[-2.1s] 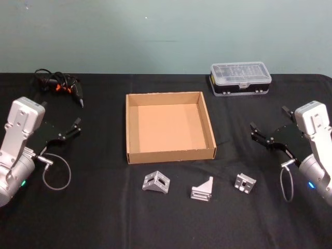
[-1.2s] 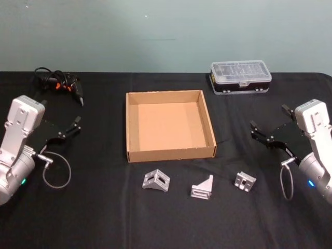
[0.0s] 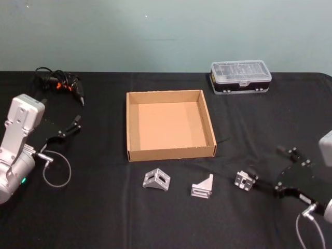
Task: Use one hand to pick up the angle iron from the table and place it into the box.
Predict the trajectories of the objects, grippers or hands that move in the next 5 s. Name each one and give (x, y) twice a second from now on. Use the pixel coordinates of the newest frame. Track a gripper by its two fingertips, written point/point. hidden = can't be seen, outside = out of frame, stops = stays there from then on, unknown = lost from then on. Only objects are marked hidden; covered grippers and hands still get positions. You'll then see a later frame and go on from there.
small silver angle bracket: (245, 183) (245, 183) (245, 183) (245, 183) (247, 180) (242, 165) (234, 147) (221, 132) (200, 119) (183, 110) (179, 110)
robot's right gripper: (250, 175)/(277, 152) (237, 190)/(261, 167) (234, 188)/(258, 167) (237, 185)/(256, 169) (243, 180)/(251, 174) (246, 175)/(248, 173) (237, 156)/(240, 154) (218, 131)/(221, 129) (195, 113)/(197, 111) (178, 111)/(180, 109) (175, 112)/(177, 110)

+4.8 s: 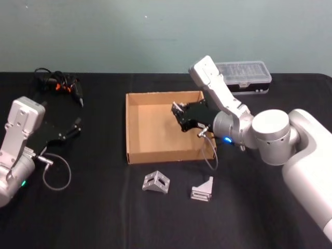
small silver angle bracket: (178, 109) (180, 113) (181, 116) (182, 119) stops
robot's right gripper: (175, 109)/(177, 107) (177, 114)/(179, 112) (175, 115)/(180, 111) (170, 119)/(184, 106) (167, 122)/(188, 104) (166, 120)/(187, 102) (165, 124)/(188, 106) (172, 146)/(196, 127) (185, 182)/(208, 160) (191, 195)/(213, 172) (192, 198)/(214, 176)

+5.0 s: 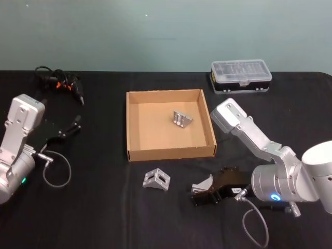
silver triangular angle bracket: (202, 189) (202, 189) (202, 189) (202, 189) (202, 189) (202, 189) (205, 187) (208, 184) (203, 173) (188, 145) (173, 117)
robot's right gripper: (192, 198)/(214, 176) (193, 197)/(215, 176) (193, 193)/(216, 172) (189, 187)/(212, 167) (187, 189)/(209, 169) (187, 189)/(208, 170) (191, 185)/(204, 174) (197, 180)/(200, 177) (194, 167)/(197, 164) (179, 114)/(182, 111) (167, 100)/(170, 97)

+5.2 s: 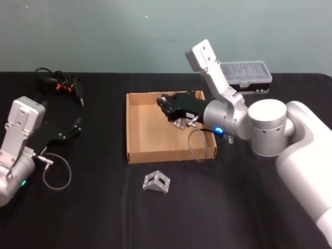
silver triangular angle bracket: (167, 105) (158, 117) (159, 119) (158, 124) stops
robot's right gripper: (160, 100)/(163, 97) (149, 113)/(152, 110) (150, 115)/(153, 113) (146, 118)/(155, 110) (140, 122)/(159, 105) (138, 130)/(158, 110) (151, 163)/(167, 139) (157, 195)/(170, 167) (156, 196)/(169, 170) (153, 195)/(166, 169) (152, 193)/(166, 167)

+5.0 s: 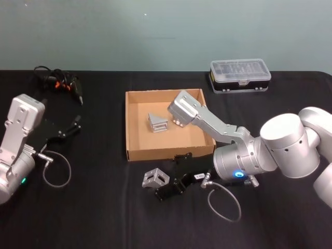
silver slotted angle bracket: (156, 182) (156, 182) (156, 182) (156, 182) (156, 182) (154, 182) (151, 165) (148, 143) (163, 125) (174, 124) (177, 127)
robot's right gripper: (152, 193)/(166, 167) (152, 194)/(166, 168) (150, 192)/(163, 167) (148, 193)/(161, 168) (149, 191)/(160, 169) (152, 186)/(158, 174) (152, 184)/(158, 172) (146, 148)/(154, 136) (158, 124)/(167, 114) (169, 125)/(179, 117) (172, 129)/(182, 121)

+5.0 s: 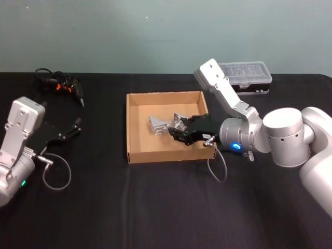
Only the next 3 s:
silver slotted angle bracket: (177, 127) (178, 126) (175, 139) stops
robot's right gripper: (172, 129)/(182, 121) (173, 131)/(182, 123) (170, 133)/(184, 121) (167, 136)/(187, 118) (167, 134)/(188, 116) (178, 114)/(203, 95) (197, 100)/(226, 85)

